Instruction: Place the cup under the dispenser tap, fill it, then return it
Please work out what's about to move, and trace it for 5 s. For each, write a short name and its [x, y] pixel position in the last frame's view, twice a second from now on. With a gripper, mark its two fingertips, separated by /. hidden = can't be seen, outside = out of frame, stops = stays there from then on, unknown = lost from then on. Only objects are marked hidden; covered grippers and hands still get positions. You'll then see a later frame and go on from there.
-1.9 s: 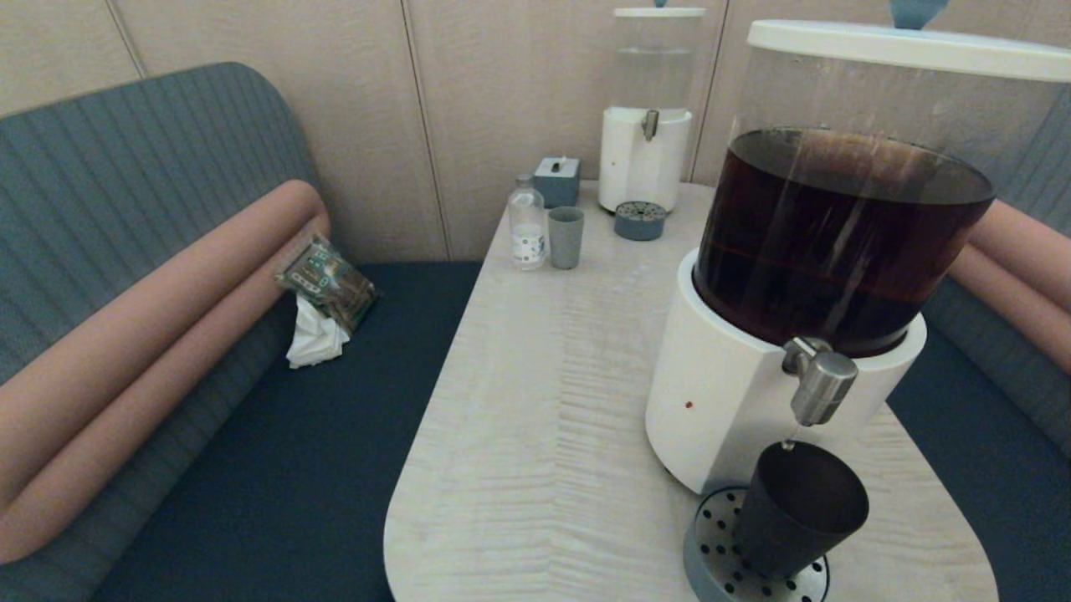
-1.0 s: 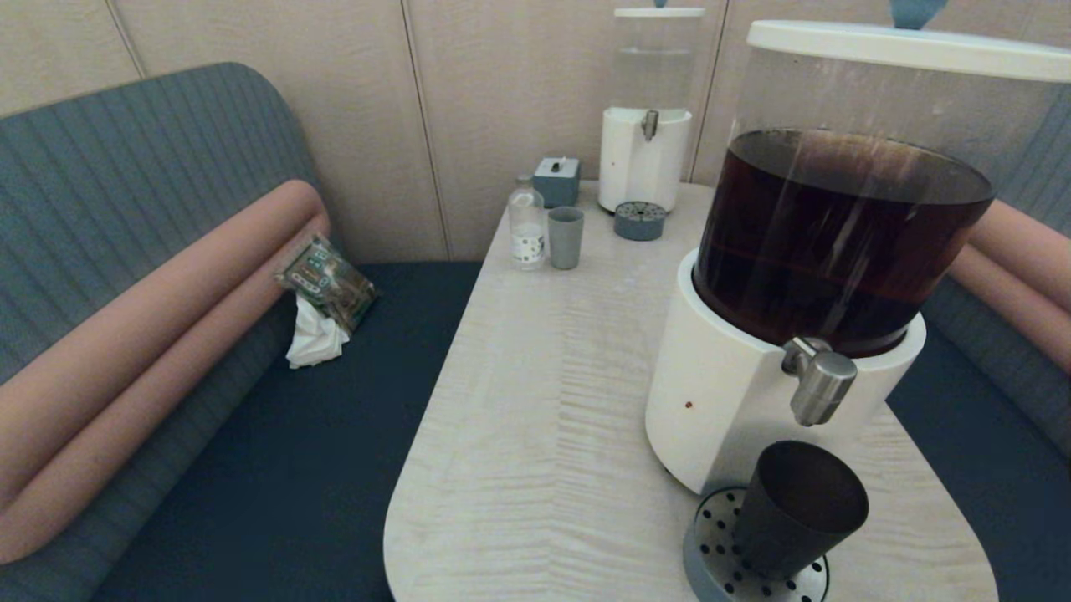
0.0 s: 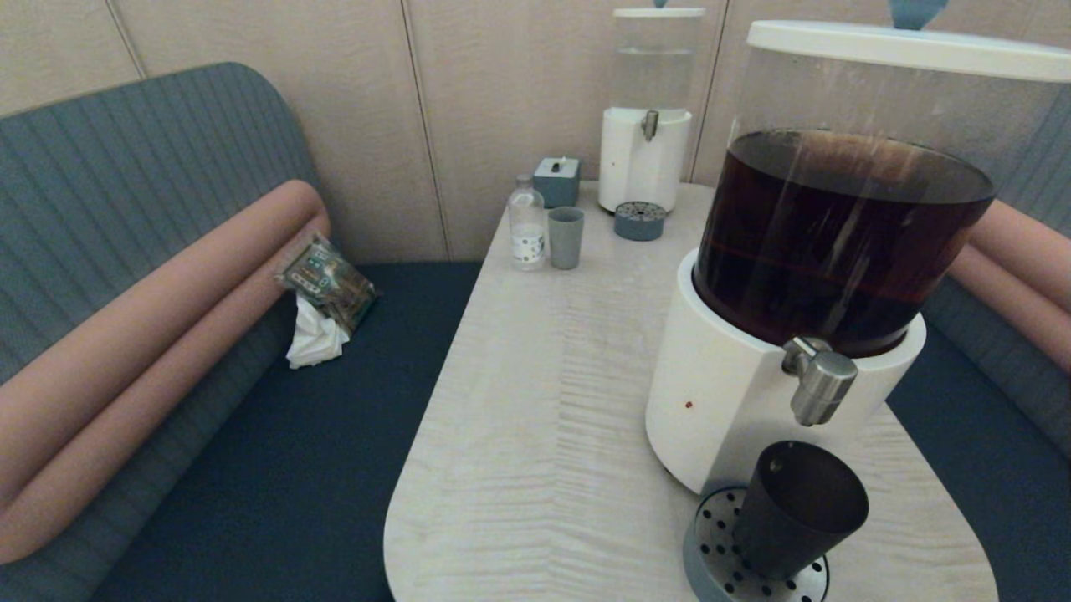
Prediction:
robot's left gripper: outside outside outside outside outside outside outside outside [196, 314]/[197, 316] [387, 301]/[388, 302] [490, 273]/[491, 274]

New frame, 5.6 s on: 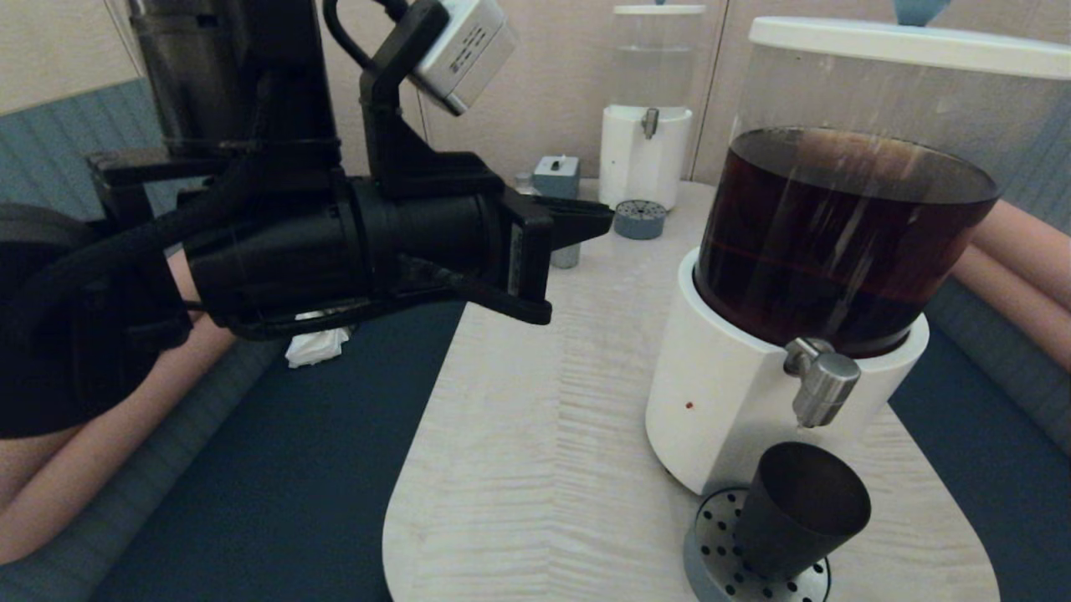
robot's left gripper: [604, 206]/[606, 207] [638, 293]/[640, 294] [685, 295]/[686, 297] [735, 314]/[736, 317] [772, 330]/[773, 332] [785, 335]/[786, 337] [793, 327]/[794, 329] [797, 332]/[798, 334] [817, 333]/[818, 336] [830, 338]/[831, 340] [839, 341]/[840, 343]

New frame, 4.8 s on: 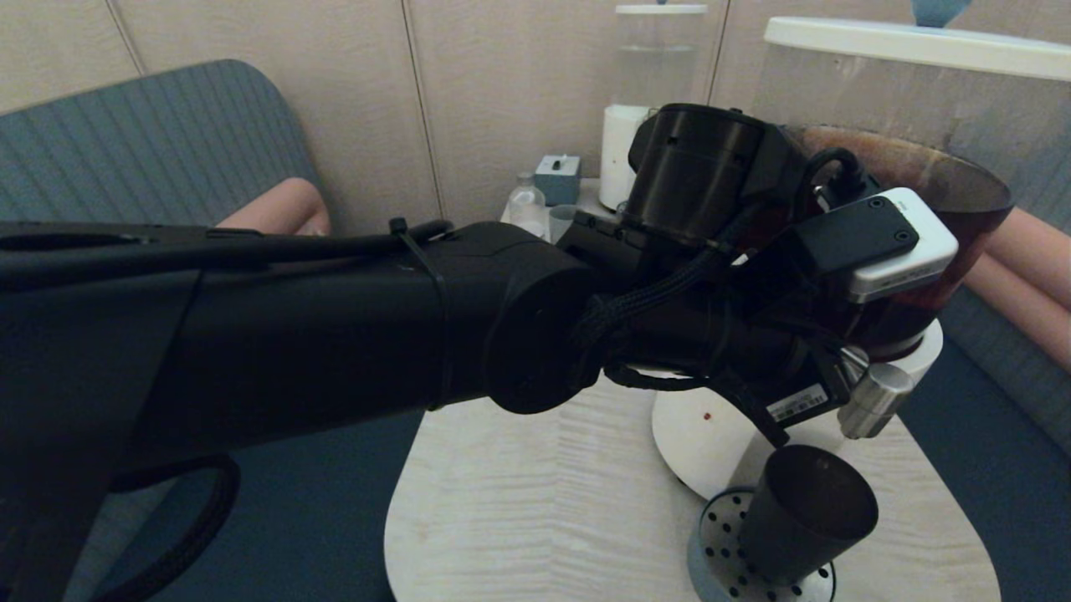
robot's left gripper: [839, 339]/[840, 342] [845, 337]/[846, 339] [830, 358]/[832, 360] [811, 369]/[812, 371] [815, 355]/[816, 358] [822, 353]/[823, 356] [826, 352]/[827, 354] [833, 345]/[834, 348] [839, 338]/[840, 340] [843, 333]/[844, 335] [833, 343]/[835, 345]

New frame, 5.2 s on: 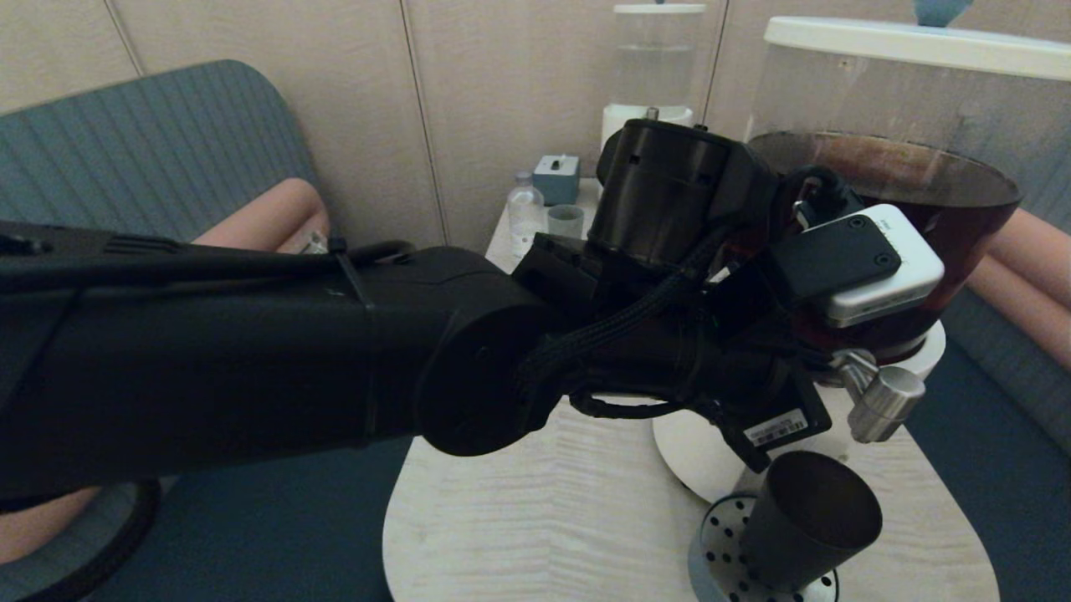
robot's left gripper: [823, 352]/[824, 354] [831, 365]/[832, 368] [852, 372]/[854, 374] [860, 366]/[861, 369] [861, 364]/[863, 367] [868, 354]/[870, 356] [879, 339]/[880, 342] [856, 340]/[857, 343] [728, 297]/[730, 299] [516, 323]/[517, 324] [458, 361]/[459, 364]

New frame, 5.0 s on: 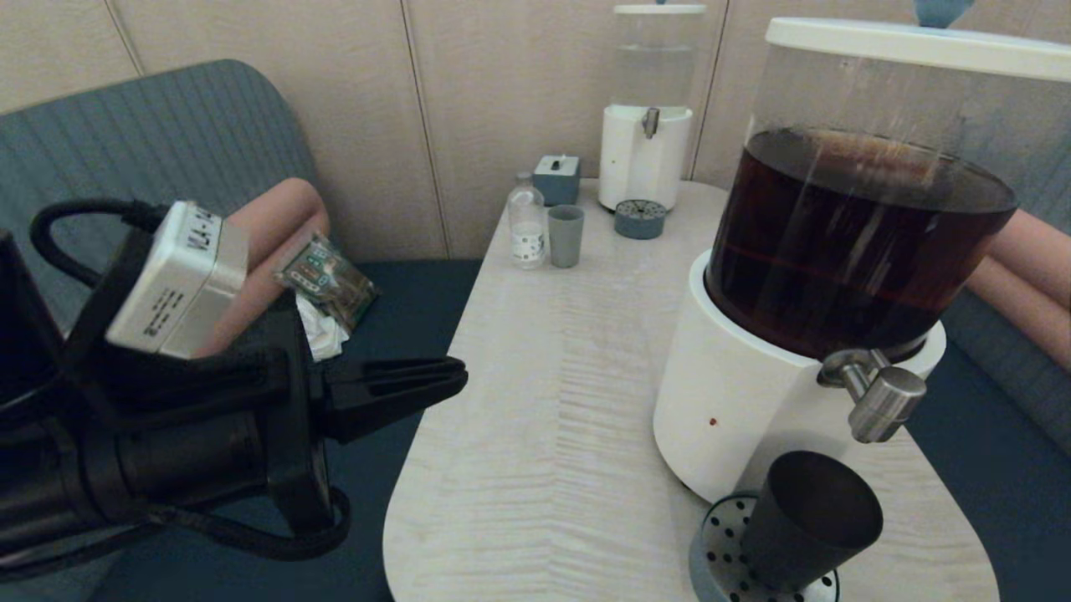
robot's left gripper: [458, 361]/[459, 364] [476, 433]/[476, 436] [522, 448]/[531, 480] [553, 439]/[581, 542] [582, 468]/[617, 586] [674, 457]/[719, 588] [713, 481]/outside [724, 472]/[779, 600] [729, 470]/[784, 593] [739, 460]/[795, 578] [744, 457]/[799, 571]

